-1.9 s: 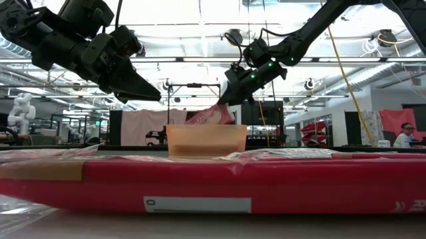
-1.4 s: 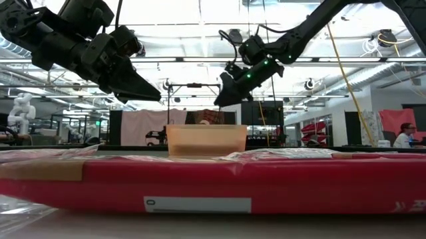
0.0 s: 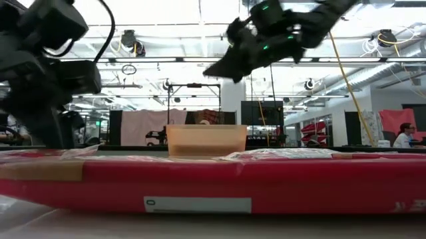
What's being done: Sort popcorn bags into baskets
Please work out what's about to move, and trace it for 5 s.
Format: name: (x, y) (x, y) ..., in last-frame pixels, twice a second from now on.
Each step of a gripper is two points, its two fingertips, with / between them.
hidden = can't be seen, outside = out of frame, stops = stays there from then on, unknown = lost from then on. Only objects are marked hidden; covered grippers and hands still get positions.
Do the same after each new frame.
red popcorn bag: (44, 155) (44, 155) (44, 155) (75, 141) (144, 90) (192, 76) (208, 104) (208, 122) hidden hidden hidden
robot's left gripper: (73, 159)/(60, 150) outside outside (9, 144)/(8, 143) (121, 76)/(121, 76) (162, 66)/(162, 66) (183, 99)/(182, 99) (180, 113)/(180, 113) (181, 111)/(180, 113) (167, 91)/(168, 90) (185, 84)/(182, 83)
robot's right gripper: (204, 75)/(204, 75) (229, 76)/(229, 77) (232, 75)/(232, 75) (232, 75)/(232, 75) (235, 98)/(235, 98) (252, 103)/(252, 103) (273, 86)/(273, 86) (281, 90)/(281, 90) (280, 87)/(280, 87) (290, 93)/(289, 93) (305, 109)/(299, 115)

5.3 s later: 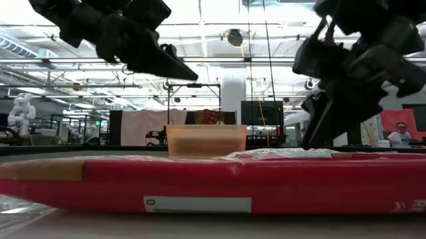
red popcorn bag: (282, 155) (277, 155) (281, 155) (279, 152) (278, 149) (276, 143) (270, 131) (264, 118) (251, 83) (229, 15) (203, 1)
robot's left gripper: (198, 78)/(189, 75) (205, 126)/(194, 131) (235, 153)/(226, 163) (234, 163)/(234, 164) (236, 136)/(236, 136) (240, 131)/(240, 131) (231, 111)/(231, 111) (236, 69)/(236, 66) (224, 80)/(230, 81) (185, 59)/(189, 54) (178, 28)/(177, 12)
robot's right gripper: (313, 145)/(306, 147) (275, 143)/(273, 142) (266, 100)/(264, 102) (288, 81)/(283, 86) (315, 118)/(306, 114) (283, 153)/(278, 139) (271, 124)/(271, 124) (269, 95)/(269, 96) (266, 82)/(266, 83) outside outside

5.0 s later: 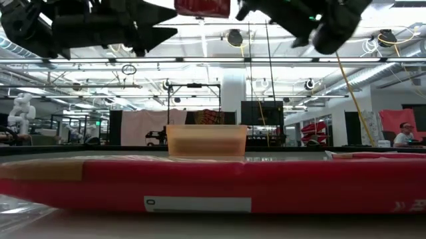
red popcorn bag: (203, 1) (186, 4) (175, 27) (159, 67) (145, 97) (139, 109) (158, 105) (176, 100) (192, 98) (205, 99) (206, 109)
robot's left gripper: (178, 28)/(177, 12) (178, 22)/(177, 18) (167, 48)/(167, 48) (122, 97)/(121, 97) (102, 115)/(102, 115) (89, 125)/(89, 125) (100, 120)/(98, 119) (110, 117)/(109, 114) (122, 115)/(121, 109) (124, 101)/(120, 92) (124, 101)/(121, 92)
robot's right gripper: outside outside outside/(199, 3) (222, 62)/(226, 68) (199, 60)/(205, 72) (150, 70)/(160, 79) (154, 84)/(155, 85) (181, 79)/(181, 79) (203, 52)/(204, 52) (213, 82)/(213, 82) (212, 93)/(212, 93)

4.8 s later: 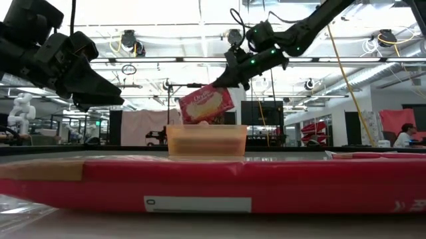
red popcorn bag: (206, 104) (207, 117) hidden hidden hidden hidden hidden hidden hidden hidden hidden
robot's left gripper: (124, 101)/(121, 92) (124, 101)/(121, 92) (124, 101)/(119, 91) (124, 100)/(120, 91) (129, 96)/(126, 87) (131, 97)/(129, 89) (126, 91)/(120, 82) outside outside outside outside
robot's right gripper: (213, 85)/(213, 85) (213, 102)/(214, 103) (218, 116)/(222, 118) (221, 116)/(224, 117) (236, 131)/(237, 131) (233, 134)/(233, 134) (219, 95)/(219, 96) (217, 65)/(217, 66) (225, 70)/(225, 70) (220, 52)/(220, 52) (220, 53)/(220, 53)

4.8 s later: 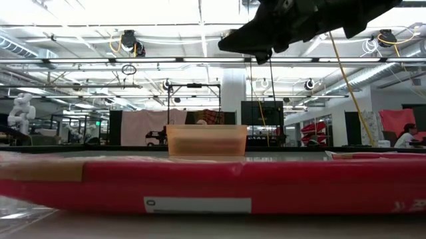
red popcorn bag: (13, 158) (24, 156) (50, 137) (79, 113) (108, 89) (125, 79) (144, 69) (173, 55) (202, 41) (216, 42) (215, 45)
robot's left gripper: outside outside outside outside (53, 66)/(53, 66) (76, 58)/(76, 58) (98, 49)/(97, 48) (124, 35)/(120, 19) (144, 4)/outside (174, 16)/(180, 6) (200, 25)/(201, 17)
robot's right gripper: (220, 49)/(220, 50) (226, 54)/(226, 55) (237, 51)/(237, 51) (211, 56)/(211, 57) (158, 79)/(164, 73) (152, 93)/(164, 73) (163, 92)/(164, 91) (179, 79)/(179, 78) (217, 54)/(217, 55) (230, 53)/(230, 55) (229, 51)/(229, 53)

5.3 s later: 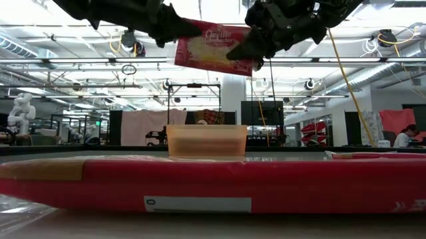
red popcorn bag: (214, 47) (204, 74) (208, 102) (208, 114) hidden hidden hidden hidden hidden hidden hidden
red popcorn bag: (376, 157) (376, 157) (376, 157) (376, 157) (376, 157) (376, 157) (376, 157) (376, 157) (359, 156) (329, 154) (300, 153)
robot's left gripper: (200, 33)/(200, 33) (191, 56)/(191, 55) (199, 91)/(200, 90) (199, 97)/(200, 95) (193, 98)/(202, 92) (186, 115)/(192, 111) (207, 82)/(209, 75) (202, 66)/(204, 54) (198, 60)/(201, 50) (214, 67)/(221, 54) (235, 105)/(248, 92)
robot's right gripper: (228, 57)/(228, 58) (252, 95)/(253, 96) (262, 101)/(264, 102) (272, 90)/(273, 91) (279, 81)/(280, 84) (301, 83)/(300, 88) (367, 115)/(360, 126) (349, 145)/(334, 157) (359, 165)/(358, 166) (291, 101)/(291, 101) (275, 57)/(275, 57)

